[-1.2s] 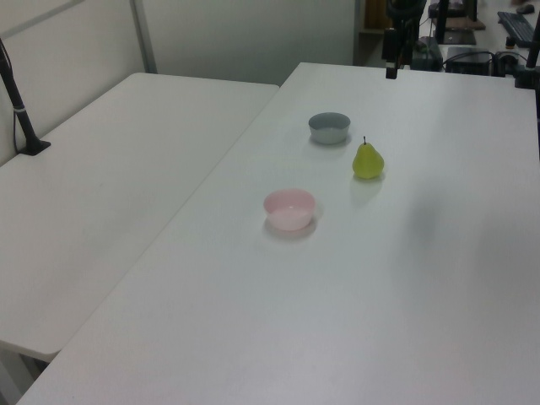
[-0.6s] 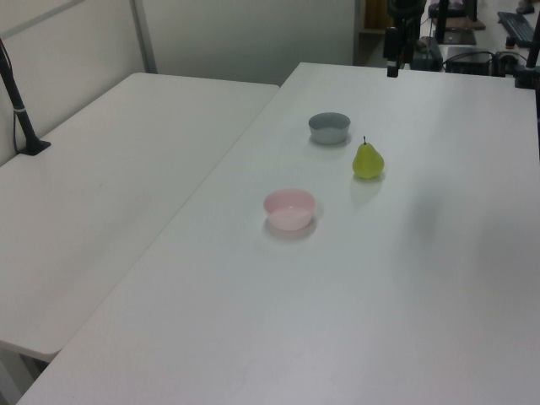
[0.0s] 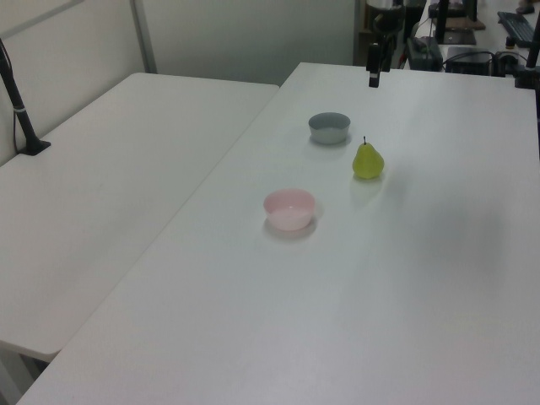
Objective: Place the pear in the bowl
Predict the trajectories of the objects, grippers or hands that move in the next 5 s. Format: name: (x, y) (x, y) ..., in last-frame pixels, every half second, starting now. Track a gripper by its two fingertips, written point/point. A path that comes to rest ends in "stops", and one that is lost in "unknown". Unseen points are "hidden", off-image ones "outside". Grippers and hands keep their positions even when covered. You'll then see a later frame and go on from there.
green pear: (368, 162) (368, 162) (368, 161) (369, 160) (367, 160) (368, 142) (377, 102) (351, 112) (324, 126) (302, 138) (292, 147)
gripper: (384, 73)/(373, 88) (368, 111)/(361, 128) (372, 136)/(369, 157) (374, 144)/(372, 165) (370, 153)/(369, 172) (371, 143)/(369, 160) (380, 97)/(378, 112) (364, 101)/(361, 117) (329, 122)/(323, 140) (308, 131)/(300, 150) (299, 143)/(290, 161)

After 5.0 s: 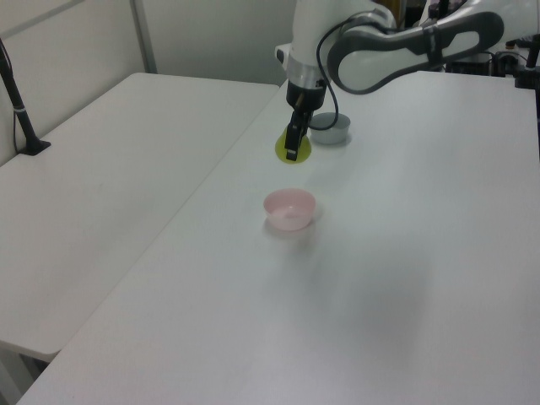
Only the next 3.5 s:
green pear: (293, 145) (291, 178) (291, 193) (288, 200) stops
gripper: (300, 141)/(291, 160) (297, 174)/(289, 194) (296, 189)/(289, 210) (297, 190)/(289, 213) (294, 170)/(283, 195) (323, 103)/(308, 122) (383, 66)/(371, 81) (409, 56)/(396, 68)

